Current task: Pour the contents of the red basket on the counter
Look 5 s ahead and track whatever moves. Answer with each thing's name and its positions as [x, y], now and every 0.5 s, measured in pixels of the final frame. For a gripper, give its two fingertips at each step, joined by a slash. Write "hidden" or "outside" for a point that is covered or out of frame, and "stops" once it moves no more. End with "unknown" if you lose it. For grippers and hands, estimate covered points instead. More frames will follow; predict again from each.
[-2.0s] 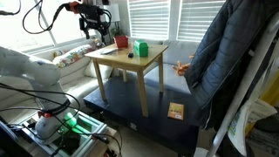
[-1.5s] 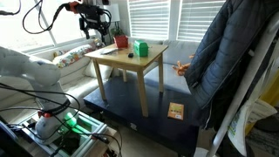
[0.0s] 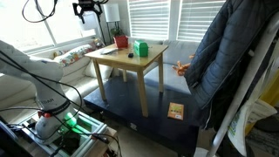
gripper: [100, 22]/[86, 24] [104, 18]/[92, 22] [109, 22]/[99, 27] [110, 22]/[100, 27] [111, 23]/[101, 27] [114, 26]/[105, 29] [115, 28]/[107, 32] [117, 32]/[109, 35] [117, 37]/[111, 39] [116, 41]/[113, 41] [117, 40]/[116, 40]

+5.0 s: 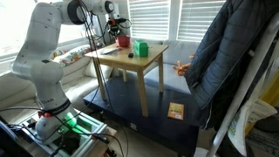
red plastic basket: [123, 41] [121, 35] [120, 29] [116, 28] [111, 30] [110, 30] [109, 30] [111, 30] [113, 28] [111, 27] [107, 24]
gripper: [117, 40]/[116, 40] [117, 32]/[117, 32] [116, 24]/[115, 24] [111, 25]/[110, 25] [108, 26]/[107, 26] [106, 26]/[106, 26] [107, 27]/[107, 26] [109, 26]/[109, 26] [111, 23]/[111, 22] [110, 23]/[110, 23] [103, 17]/[103, 17]

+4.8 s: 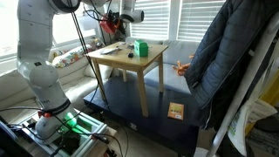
red plastic basket: [109, 24] [106, 24] [110, 31] [116, 35] [122, 36] [126, 33] [127, 32] [124, 36] [122, 39] [120, 41] [120, 41]
gripper: [106, 19]/[106, 19] [102, 20]/[101, 19] [104, 27]/[104, 26] [111, 33]/[111, 33] [117, 36]/[117, 36] [123, 33]/[123, 34] [122, 33]/[122, 34] [117, 35]/[116, 35] [117, 38]/[116, 38] [117, 34]/[114, 36] [114, 25]/[105, 26]

